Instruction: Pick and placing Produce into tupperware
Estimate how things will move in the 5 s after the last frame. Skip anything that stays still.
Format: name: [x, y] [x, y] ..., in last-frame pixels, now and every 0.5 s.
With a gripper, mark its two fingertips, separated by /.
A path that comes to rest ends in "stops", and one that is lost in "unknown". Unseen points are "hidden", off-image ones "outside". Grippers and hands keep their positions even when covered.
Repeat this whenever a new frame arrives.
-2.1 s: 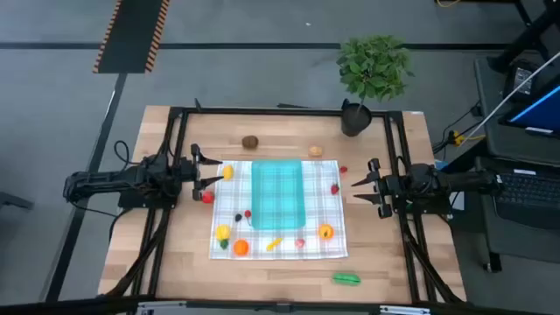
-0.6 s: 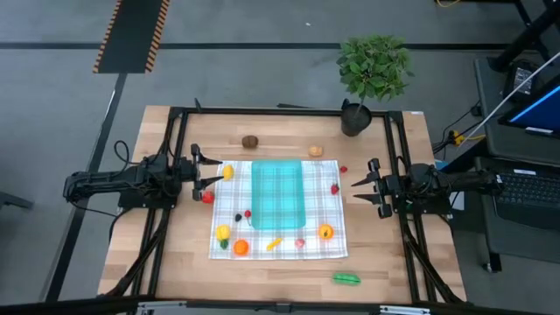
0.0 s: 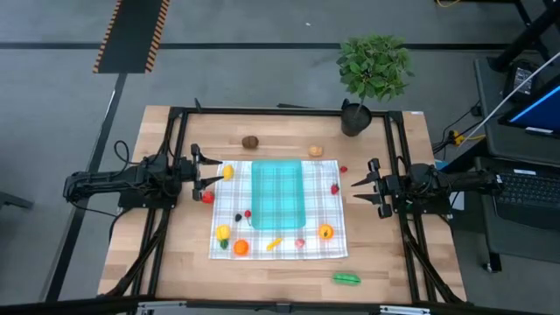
robot's left gripper: [223, 164]/[224, 177] [223, 164]/[224, 177] [223, 163]/[224, 176] [223, 163]/[224, 176] [215, 148]/[219, 161] [221, 160]/[222, 173] [229, 162]/[230, 172] [237, 169]/[238, 178] stops
robot's right gripper: [354, 196]/[352, 187] [354, 196]/[352, 187] [354, 195]/[352, 187] [354, 193]/[352, 184] [354, 193]/[352, 184] [354, 188]/[352, 180] [353, 176]/[354, 168] [350, 181]/[351, 174] [349, 177]/[352, 169] [347, 182]/[351, 170] [347, 177]/[352, 167]

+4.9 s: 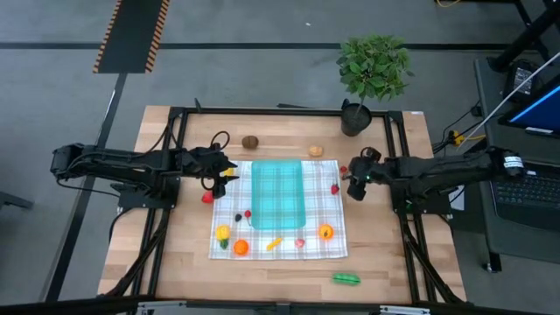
small red raspberry: [343, 170] [343, 170] [343, 170] hidden hidden hidden hidden [349, 160] [347, 168] [345, 174] [345, 175]
robot's right gripper: [347, 177]/[352, 167] [345, 174]/[349, 164] [343, 174]/[345, 164] [342, 177]/[345, 168] [341, 176]/[344, 168] [342, 175]/[343, 170] [344, 167]/[345, 163] [346, 162]/[348, 158] [341, 171]/[341, 167] [343, 178]/[342, 173] [343, 179]/[342, 175]

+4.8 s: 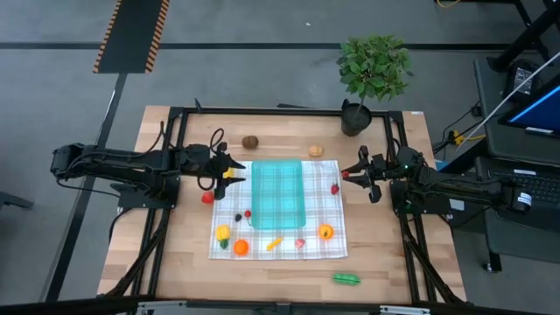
small red raspberry: [346, 174] [343, 177] [324, 175] [304, 172] [291, 173] [286, 177] [283, 183] [280, 192] hidden [280, 183] [280, 183]
robot's left gripper: [246, 169]/[245, 179] [235, 168]/[235, 178] [231, 168]/[231, 178] stops
robot's right gripper: [343, 178]/[342, 173] [341, 180]/[340, 175] [327, 177]/[327, 172] [302, 175]/[301, 170] [284, 177]/[284, 172] [287, 180]/[287, 176] [280, 188]/[280, 183] [279, 197]/[279, 191] [277, 199]/[276, 186] [279, 194]/[277, 181] [289, 192]/[287, 178]

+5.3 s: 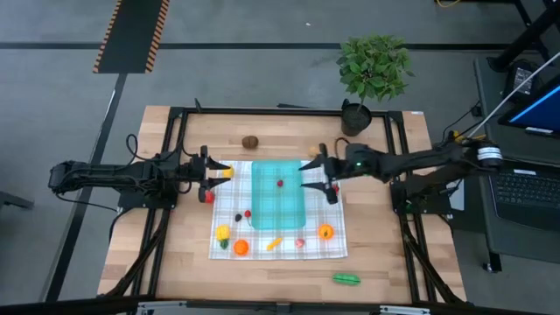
robot's left gripper: [231, 169]/[231, 179] [231, 169]/[231, 179] [230, 165]/[231, 175] [228, 159]/[231, 175] [223, 156]/[228, 171] [224, 156]/[232, 169] [223, 153]/[234, 166] [223, 153]/[233, 167] [224, 153]/[234, 167] [216, 157]/[230, 166] [211, 160]/[226, 169]
robot's right gripper: [303, 185]/[301, 170] [318, 180]/[318, 166] [318, 180]/[318, 166] [318, 180]/[318, 166] [319, 171]/[319, 158] stops

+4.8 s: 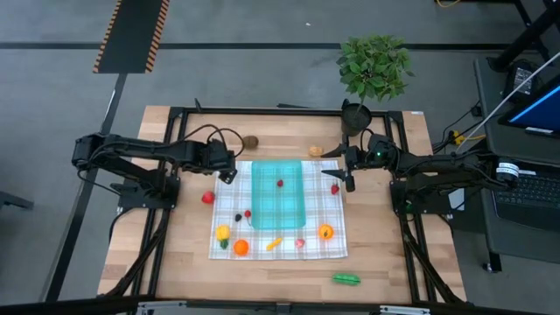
yellow lemon: hidden hidden hidden hidden hidden hidden hidden hidden [221, 154] [222, 159] [226, 167]
robot's left gripper: [211, 160]/[226, 169] [217, 161]/[231, 169] [220, 167]/[234, 174] [222, 169]/[236, 176] [224, 171]/[237, 178] [223, 169]/[237, 176] [225, 170]/[234, 175] [227, 170]/[235, 174] [224, 154]/[231, 161] [222, 155]/[227, 164] [233, 167]/[232, 177]

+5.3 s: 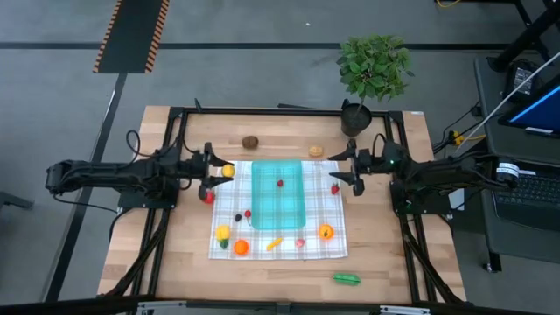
yellow lemon: [228, 171] [228, 170] [234, 169] [250, 168] [259, 168] [265, 168] [263, 169] [265, 174] [269, 183] [278, 202] [287, 220]
robot's left gripper: [234, 166]/[233, 178] [234, 167]/[232, 179] [239, 164]/[239, 175] [258, 162]/[258, 173] [267, 163]/[267, 174] [268, 165]/[269, 175] [264, 164]/[265, 174] [270, 174]/[270, 184] [272, 178]/[272, 189] [275, 175]/[274, 187] [260, 167]/[259, 180]

